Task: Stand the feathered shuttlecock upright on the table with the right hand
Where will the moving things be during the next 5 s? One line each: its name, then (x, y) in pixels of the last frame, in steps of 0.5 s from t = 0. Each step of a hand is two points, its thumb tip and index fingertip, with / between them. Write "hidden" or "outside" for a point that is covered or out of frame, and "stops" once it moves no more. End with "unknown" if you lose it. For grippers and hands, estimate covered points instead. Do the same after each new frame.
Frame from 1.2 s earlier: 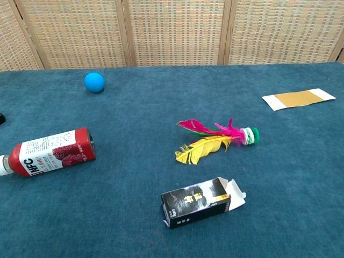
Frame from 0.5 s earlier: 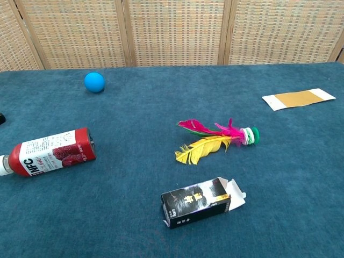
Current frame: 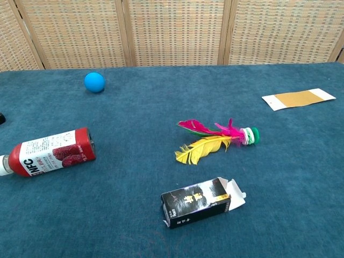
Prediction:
colorful feathered shuttlecock: (217, 139) (217, 139) (217, 139) (217, 139) (217, 139) (217, 140) (217, 141) (217, 141) (219, 141) (221, 137) (223, 120)
right robot hand: outside outside (275, 135)/(259, 91) (222, 136)/(214, 110) (203, 131)/(195, 111) (206, 135)/(201, 120) (211, 140)/(207, 129) (213, 137)/(210, 130) (216, 136)/(215, 131) (219, 132)/(219, 127) (223, 117)/(223, 111)

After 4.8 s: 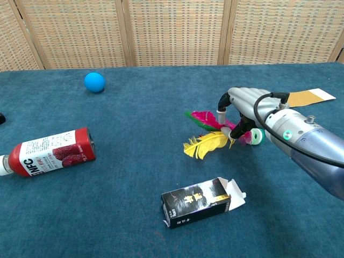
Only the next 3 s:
colorful feathered shuttlecock: (224, 134) (221, 99) (247, 90) (254, 99) (261, 98) (267, 99) (267, 99)
right robot hand: (222, 129)/(221, 123) (226, 99)/(226, 92) (249, 91)/(252, 84) (256, 99)/(258, 92) (263, 97)/(267, 87) (284, 88)/(288, 55) outside

